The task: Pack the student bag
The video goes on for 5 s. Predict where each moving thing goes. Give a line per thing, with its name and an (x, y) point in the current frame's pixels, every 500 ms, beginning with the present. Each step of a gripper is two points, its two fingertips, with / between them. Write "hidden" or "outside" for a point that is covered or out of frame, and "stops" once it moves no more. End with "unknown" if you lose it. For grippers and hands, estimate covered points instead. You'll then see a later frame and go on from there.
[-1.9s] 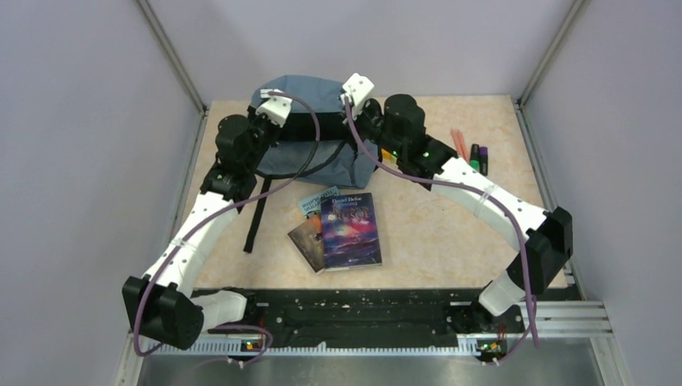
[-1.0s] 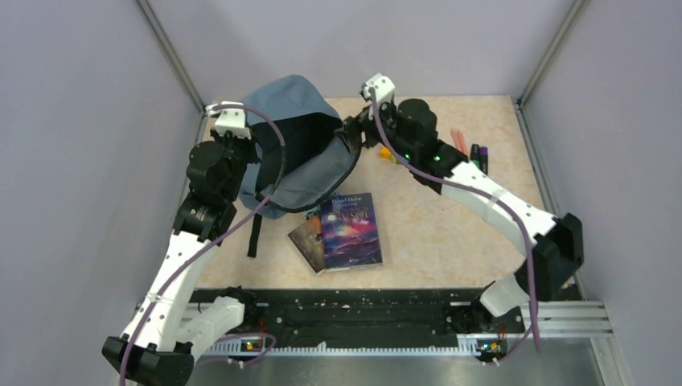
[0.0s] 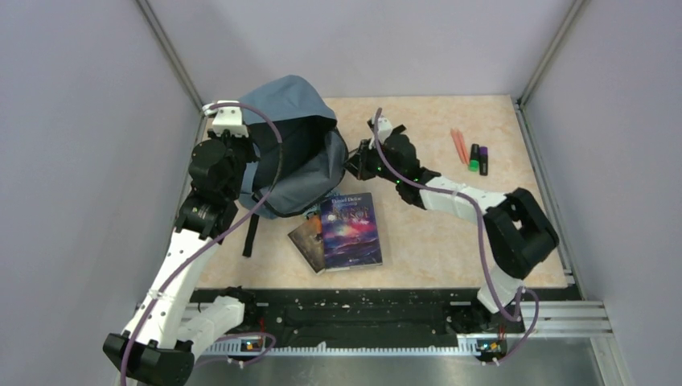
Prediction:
purple book: (351, 231) (351, 231) (351, 231) (351, 231) (351, 231) (349, 231) (351, 230) (370, 219) (390, 208) (397, 202) (391, 198)
robot's right gripper: (344, 164)/(344, 164) (342, 170)/(350, 168) (377, 173)/(401, 171) (378, 229)/(396, 229) (364, 248)/(379, 247) (359, 253)/(373, 254) (360, 252)/(363, 253) (368, 227)/(371, 227) (405, 211)/(409, 209) (407, 216)/(412, 214) (398, 216)/(407, 212)

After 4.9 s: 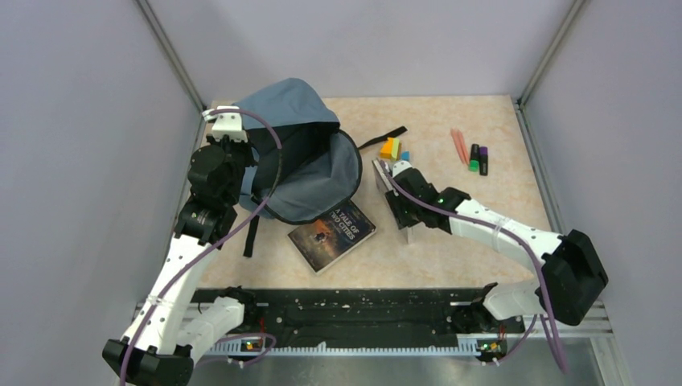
purple book: (392, 202) (380, 175) (347, 144) (328, 153) (310, 159) (299, 151) (299, 152) (295, 154) (291, 147) (291, 152) (292, 160)
robot's right gripper: (398, 218)/(408, 213) (399, 202)/(403, 199) (369, 166)/(372, 161) (355, 158)/(357, 152) (338, 165)/(338, 159) (324, 152)/(324, 146) (323, 151)/(323, 145) (317, 149)/(315, 143) (325, 142)/(325, 136) (318, 150)/(316, 145) (315, 153)/(314, 148)

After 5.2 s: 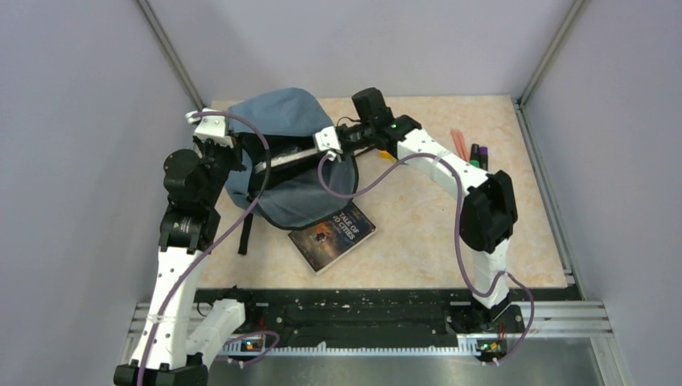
robot's right gripper: (316, 155)/(314, 150) (315, 153)/(313, 148) (308, 152)/(304, 133) (321, 158)/(324, 131) (359, 179)/(376, 170) (367, 212)/(387, 210) (368, 221)/(386, 222) (363, 224)/(378, 226) (362, 230)/(376, 232) (362, 225)/(371, 228) (367, 221)/(369, 222)

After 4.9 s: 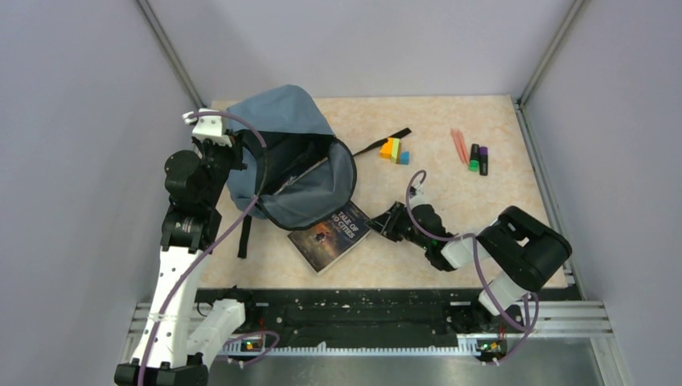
dark A Tale of Two Cities book: (331, 234) (357, 211) (383, 180) (337, 172) (312, 151) (304, 156) (302, 168) (302, 176) (301, 178) (299, 175) (297, 172)
robot's right gripper: (366, 222)/(369, 223) (392, 197)/(394, 197) (399, 165)/(402, 164) (347, 141)/(350, 136) (317, 119)/(318, 114) (302, 135)/(303, 130) (296, 152)/(295, 148) (275, 175)/(273, 147) (283, 181)/(285, 154) (288, 173)/(288, 168) (286, 164)/(284, 160)

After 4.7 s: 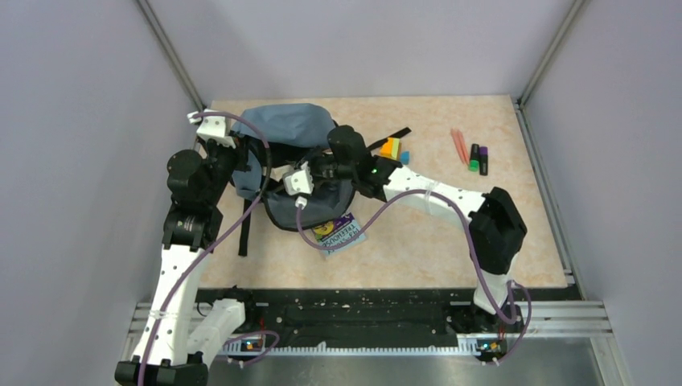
robot's right gripper: (287, 167)/(286, 162) (284, 169)/(282, 166) (284, 176)/(274, 163) (285, 172)/(280, 151) (313, 181)/(330, 152) (332, 208)/(358, 191) (308, 255)/(328, 231) (321, 255)/(336, 236) (328, 246)/(341, 230) (330, 236)/(341, 221) (333, 234)/(341, 223)

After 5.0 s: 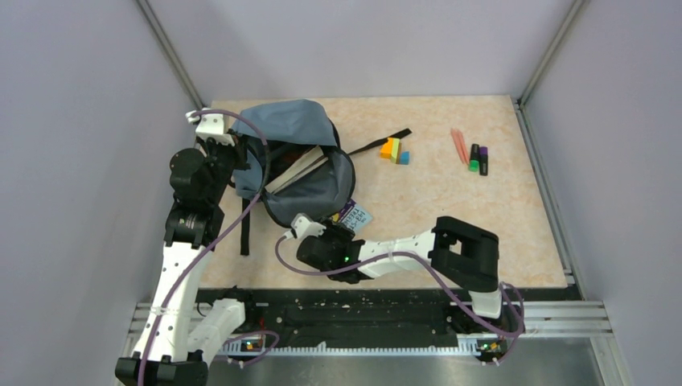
light blue illustrated paperback: (334, 213) (336, 212) (339, 213) (347, 224) (350, 232) (350, 233) (349, 234) (339, 243) stops
robot's right gripper: (332, 234)/(341, 223) (335, 237)/(338, 233) (346, 239)/(346, 239) (369, 255)/(369, 255) (358, 217)/(382, 204) (357, 212)/(378, 200) (358, 228)/(376, 217) (353, 260)/(373, 243) (348, 271)/(363, 245) (345, 279)/(356, 252) (340, 280)/(349, 253)

